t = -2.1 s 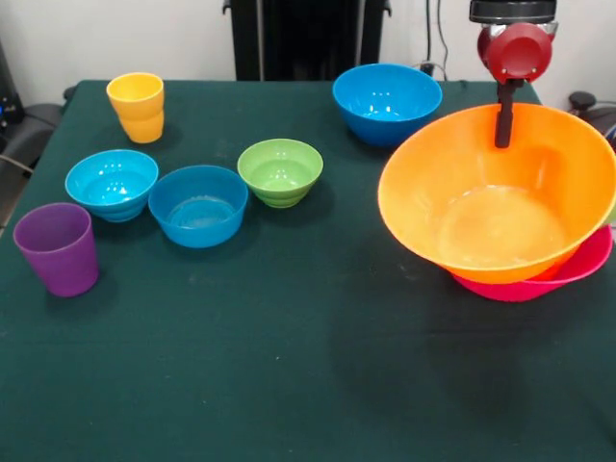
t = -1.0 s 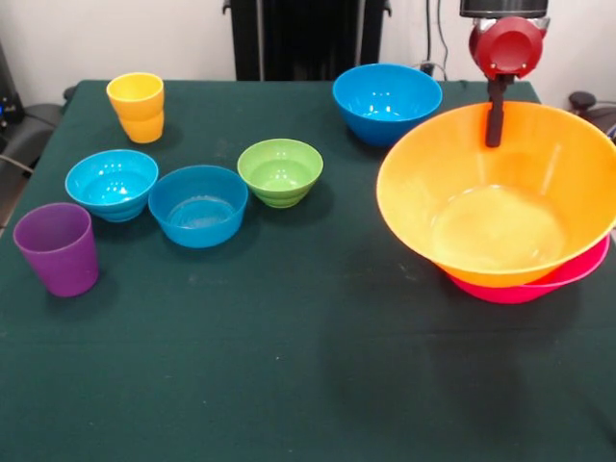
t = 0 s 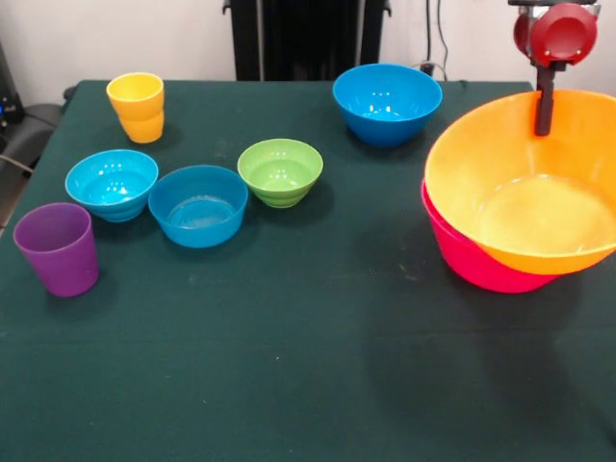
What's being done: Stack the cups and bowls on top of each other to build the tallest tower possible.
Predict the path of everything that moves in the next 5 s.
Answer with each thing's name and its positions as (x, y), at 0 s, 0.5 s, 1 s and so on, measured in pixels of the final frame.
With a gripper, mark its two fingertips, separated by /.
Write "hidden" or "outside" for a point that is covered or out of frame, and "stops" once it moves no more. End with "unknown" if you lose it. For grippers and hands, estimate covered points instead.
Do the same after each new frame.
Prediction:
large orange bowl: (546, 180) (552, 174) (531, 181) (532, 182) (529, 177) (532, 160) (546, 115) (535, 106) (555, 100) (580, 88) (596, 72)
large pink bowl: (515, 226) (519, 236) (518, 236) (518, 236) (516, 235) (509, 231) (500, 225) stops
orange cup: hidden (539, 253) (535, 253) (535, 253) (533, 252) (527, 248) (518, 242) stops
gripper: (538, 132)/(538, 132) (545, 125)/(545, 125) (522, 132)/(522, 132) (527, 132)/(527, 132) (527, 132)/(527, 132) (519, 112)/(519, 112) (530, 69)/(530, 69) (532, 61)/(532, 61) (534, 57)/(534, 57) (560, 46)/(560, 46) (591, 29)/(591, 29)

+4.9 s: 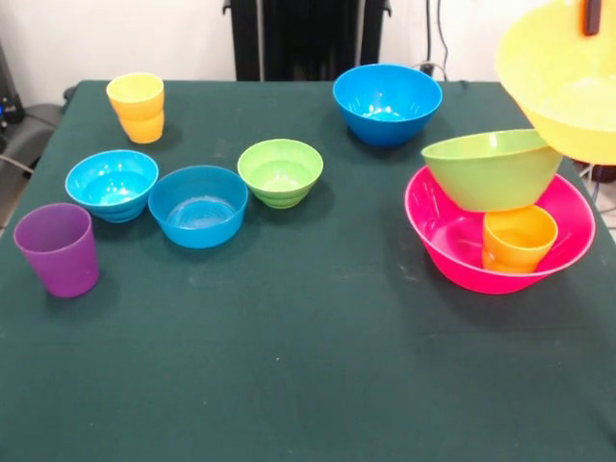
large orange bowl: (602, 75) (575, 60) (553, 56) (560, 60) (562, 61) (548, 58) (547, 55) (547, 56) (525, 65) (511, 75) (534, 76)
gripper: (588, 32)/(588, 32) (578, 12)/(578, 12) (552, 3)/(552, 3) (564, 9)/(564, 9) (569, 12)/(569, 12) (543, 9)/(543, 9) (541, 8)/(541, 8) (540, 11)/(540, 11) (512, 26)/(512, 26) (501, 37)/(501, 37) (518, 38)/(518, 38)

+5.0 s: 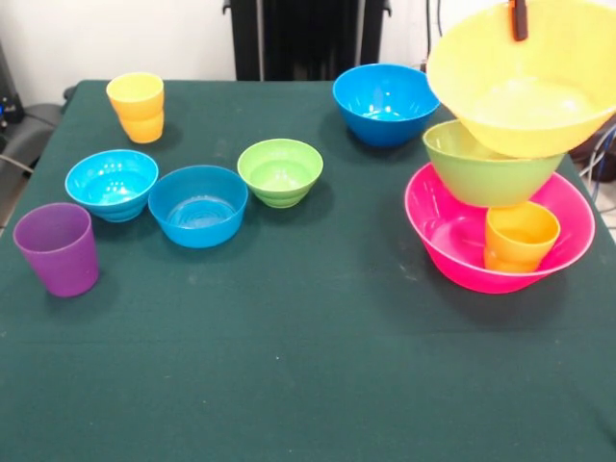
large orange bowl: (534, 76) (513, 106) (504, 123) stops
medium light green bowl: (495, 162) (481, 168) stops
gripper: (518, 38)/(518, 38) (519, 42)/(517, 41) (530, 51)/(519, 45) (533, 59)/(522, 53) (539, 63)/(528, 57) (544, 35)/(531, 33) (498, 9)/(490, 7) (422, 45)/(421, 39) (341, 88)/(346, 79) (365, 105)/(367, 95) (407, 112)/(404, 102)

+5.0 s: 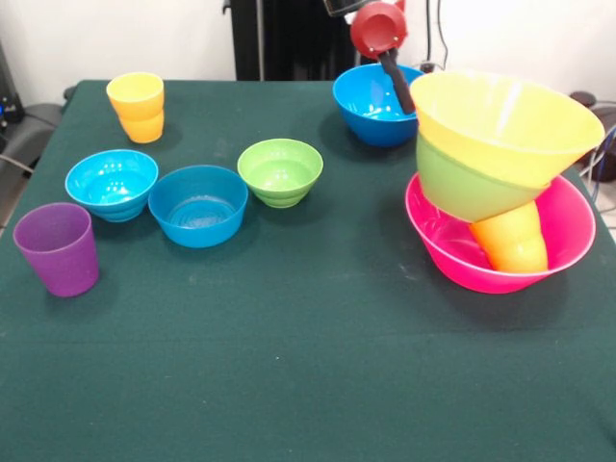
gripper: (406, 111)/(403, 101) (414, 116)/(411, 106) (400, 115)/(397, 106) (332, 121)/(331, 111) (262, 121)/(262, 111) (289, 95)/(282, 86) (284, 40)/(281, 27) (250, 15)/(255, 2) (269, 24)/(274, 10) (298, 47)/(301, 35) (312, 57)/(314, 43)

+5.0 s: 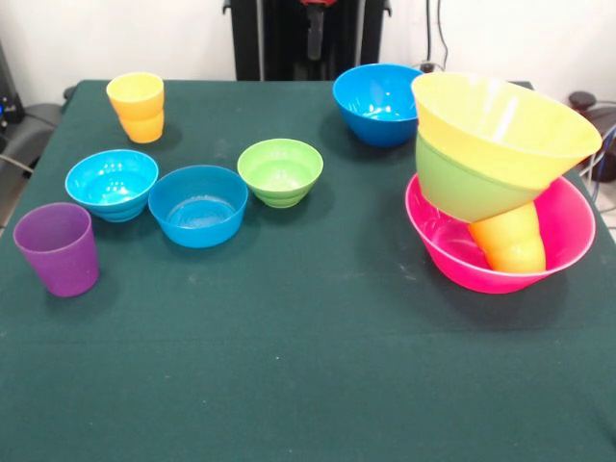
gripper: (313, 57)/(315, 44) (346, 63)/(344, 48) (363, 81)/(359, 67) (334, 98)/(333, 85) (315, 97)/(317, 84) (389, 78)/(394, 66) (420, 61)/(433, 49) (365, 58)/(385, 49) (329, 58)/(353, 50) (330, 68)/(353, 59) (323, 102)/(346, 94)

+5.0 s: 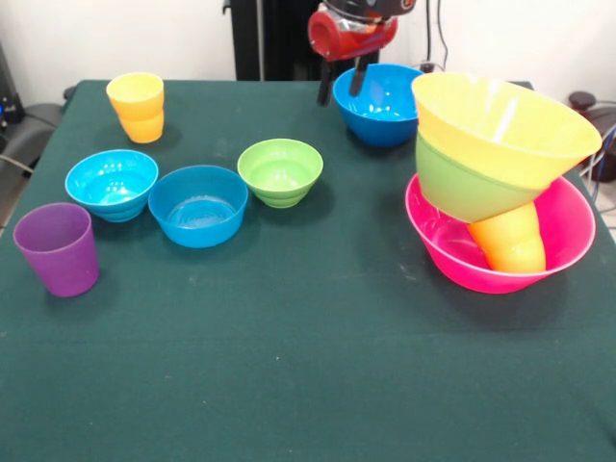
gripper: (323, 102)/(346, 94) (319, 110)/(343, 102) (347, 124)/(369, 114) (358, 125)/(380, 114) (353, 127)/(371, 114) (351, 133)/(368, 119) (352, 141)/(366, 126) (358, 139)/(372, 124) (359, 139)/(373, 124) (363, 128)/(364, 127) (367, 121)/(368, 120)

